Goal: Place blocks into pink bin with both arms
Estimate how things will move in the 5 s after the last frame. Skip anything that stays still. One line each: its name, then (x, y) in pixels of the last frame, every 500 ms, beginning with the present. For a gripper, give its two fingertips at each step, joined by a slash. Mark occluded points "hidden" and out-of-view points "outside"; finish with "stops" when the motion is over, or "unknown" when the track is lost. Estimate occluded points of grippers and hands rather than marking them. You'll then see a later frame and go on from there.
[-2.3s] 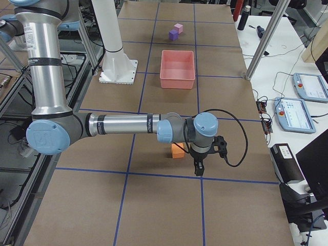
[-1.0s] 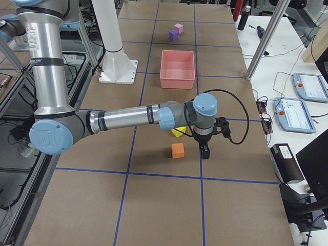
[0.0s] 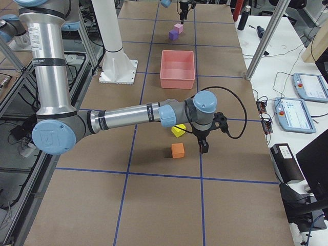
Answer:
pink block: (178, 29) (178, 29) (178, 29) (178, 29) (178, 29) (180, 27) (184, 23) (188, 19) (188, 20) (184, 30) (179, 40)
robot's left gripper: (186, 20)/(182, 24) (182, 22)/(178, 27) (181, 22)/(177, 27) (181, 23)/(177, 28) (180, 25)/(176, 29) (179, 28)/(176, 32) (182, 20)/(180, 24) (189, 11)/(188, 14) (186, 23)/(187, 25) (177, 37)/(179, 40) (175, 44)/(178, 48)
robot's right gripper: (197, 135)/(202, 151) (197, 134)/(202, 150) (197, 134)/(202, 150) (197, 133)/(202, 149) (196, 133)/(201, 149) (196, 132)/(202, 148) (196, 131)/(201, 147) (195, 132)/(200, 148) (191, 125)/(198, 139) (186, 116)/(193, 128) (183, 115)/(190, 126)

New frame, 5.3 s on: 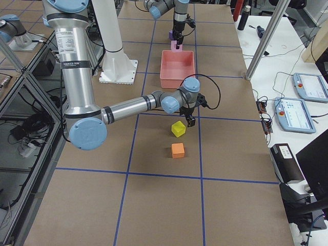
pink block: (176, 46) (175, 49) (174, 51) (173, 52) (170, 60) (167, 68) stops
yellow block: (178, 129) (178, 129) (178, 129) (178, 129) (181, 124) (184, 118) (191, 99) (188, 80) (182, 64) (178, 65) (176, 67)
robot's left gripper: (175, 46)/(177, 49) (173, 48)/(175, 51) (172, 50)/(174, 54) (171, 52)/(174, 55) (171, 53)/(173, 56) (170, 52)/(173, 58) (176, 41)/(177, 48) (176, 25)/(174, 31) (174, 20)/(171, 26) (174, 19)/(169, 25) (172, 19)/(167, 24)
robot's right gripper: (181, 116)/(189, 126) (179, 118)/(186, 129) (177, 122)/(184, 133) (175, 123)/(181, 134) (176, 124)/(180, 131) (181, 115)/(184, 123) (190, 95)/(193, 103) (190, 69)/(191, 77) (181, 61)/(181, 67) (176, 62)/(175, 67) (175, 65)/(175, 71)

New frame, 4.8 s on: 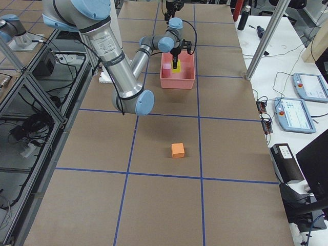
yellow block: (176, 66) (176, 69) (175, 71) stops
robot's left gripper: (173, 19)/(168, 24) (173, 22)/(169, 27) (174, 26)/(170, 31) (174, 26)/(171, 31) (175, 27)/(171, 33) (175, 30)/(171, 35) stops
robot's right gripper: (175, 63)/(175, 69) (175, 67)/(175, 72) (174, 69)/(174, 74) (175, 66)/(174, 73) (175, 63)/(174, 72) (178, 58)/(177, 68) (188, 56)/(187, 67) (193, 64)/(194, 75) (193, 66)/(194, 77) (193, 67)/(194, 78) (193, 72)/(195, 83)

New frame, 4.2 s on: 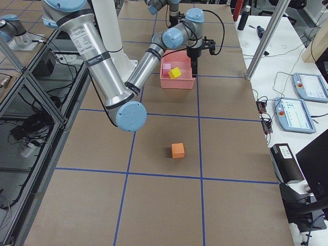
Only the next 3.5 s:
purple block: hidden hidden (174, 35) (174, 33) (176, 29) (183, 27) (184, 27) (185, 27)
robot's left gripper: (175, 30)/(171, 36) (175, 30)/(171, 35) (175, 31)/(171, 37) (175, 33)/(172, 37) (177, 29)/(175, 32) (185, 25)/(183, 29) (188, 23)/(187, 28) (188, 25)/(187, 30)
robot's right gripper: (193, 67)/(194, 77) (193, 68)/(194, 79) (192, 77)/(195, 87) (192, 95)/(196, 106) (189, 108)/(195, 120) (184, 128)/(191, 140) (178, 141)/(185, 154) (180, 138)/(184, 152)

